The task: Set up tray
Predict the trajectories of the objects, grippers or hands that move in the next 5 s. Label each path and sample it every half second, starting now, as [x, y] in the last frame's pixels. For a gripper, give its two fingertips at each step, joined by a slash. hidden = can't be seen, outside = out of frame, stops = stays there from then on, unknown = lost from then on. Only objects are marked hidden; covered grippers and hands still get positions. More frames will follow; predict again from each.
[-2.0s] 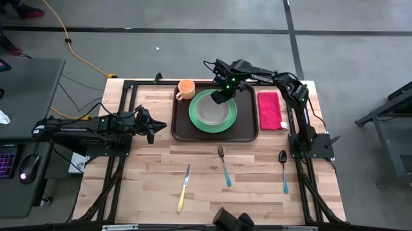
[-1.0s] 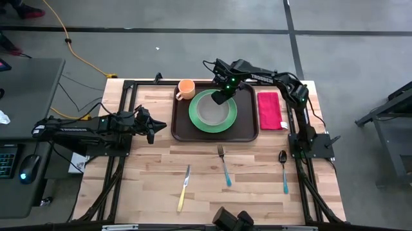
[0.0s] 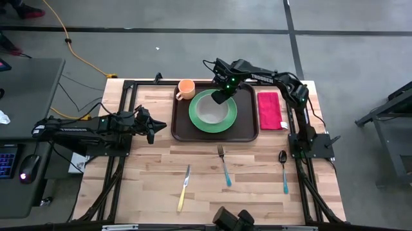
robot's right gripper: [221, 101]/[224, 99] [224, 99]/[227, 97] [236, 101]/[239, 99] [242, 96]/[245, 94] [251, 93]/[253, 90] [252, 98]/[254, 96] [257, 105]/[260, 103] [267, 118]/[270, 117] [265, 115]/[267, 115] [270, 111]/[272, 111] [273, 111]/[276, 110]

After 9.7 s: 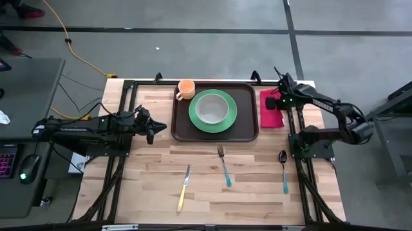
red cloth napkin: [272, 108] [272, 105] [268, 102] [266, 86] [260, 92] [255, 100] [252, 109] [252, 113] [251, 118] stops
robot's right gripper: [276, 108]/[276, 108] [276, 103]/[276, 103] [272, 98]/[272, 98] [271, 79]/[271, 79] [265, 85]/[265, 85] [257, 93]/[257, 93] [253, 102]/[253, 102] [251, 102]/[251, 102] [252, 112]/[252, 112] [257, 117]/[257, 117] [254, 118]/[254, 118]

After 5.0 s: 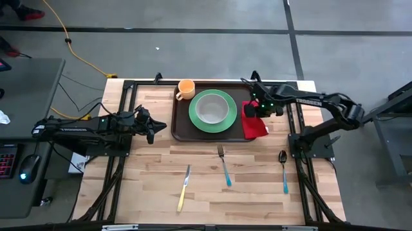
red cloth napkin: [254, 120] [250, 118] [247, 116] [246, 115] [245, 114] [244, 112] stops
robot's right gripper: [255, 117]/[255, 117] [251, 116]/[251, 116] [250, 114]/[250, 114] [250, 114]/[250, 114] [249, 114]/[249, 114] [248, 113]/[248, 113] [248, 112]/[248, 112] [245, 111]/[246, 111] [245, 110]/[248, 111] [246, 111]/[249, 111] [247, 106]/[250, 107]

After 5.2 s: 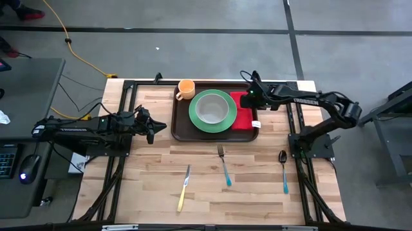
robot's left gripper: [166, 124]/[167, 126] [166, 124]/[167, 126] [166, 124]/[167, 126] [167, 129]/[167, 130] [167, 134]/[167, 135] [166, 135]/[166, 136] [165, 135]/[166, 137] [165, 136]/[165, 138] [163, 137]/[164, 139] stops
robot's right gripper: [250, 106]/[252, 106] [257, 112]/[259, 112] [262, 122]/[265, 122] [267, 134]/[270, 133] [257, 147]/[259, 146] [237, 151]/[237, 150] [229, 158]/[229, 158] [228, 164]/[228, 164] [228, 165]/[228, 165] stops

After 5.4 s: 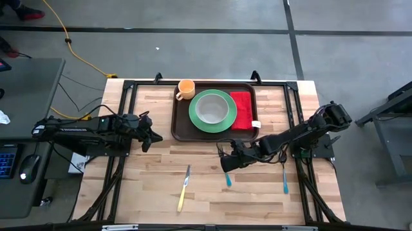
robot's right gripper: [227, 166]/[227, 166] [226, 163]/[226, 163] [228, 156]/[228, 156] [228, 158]/[228, 158] [228, 156]/[228, 156] [229, 160]/[229, 160] [225, 160]/[225, 160] [222, 160]/[226, 159] [222, 165]/[227, 162] [219, 161]/[224, 159] [219, 164]/[224, 162]

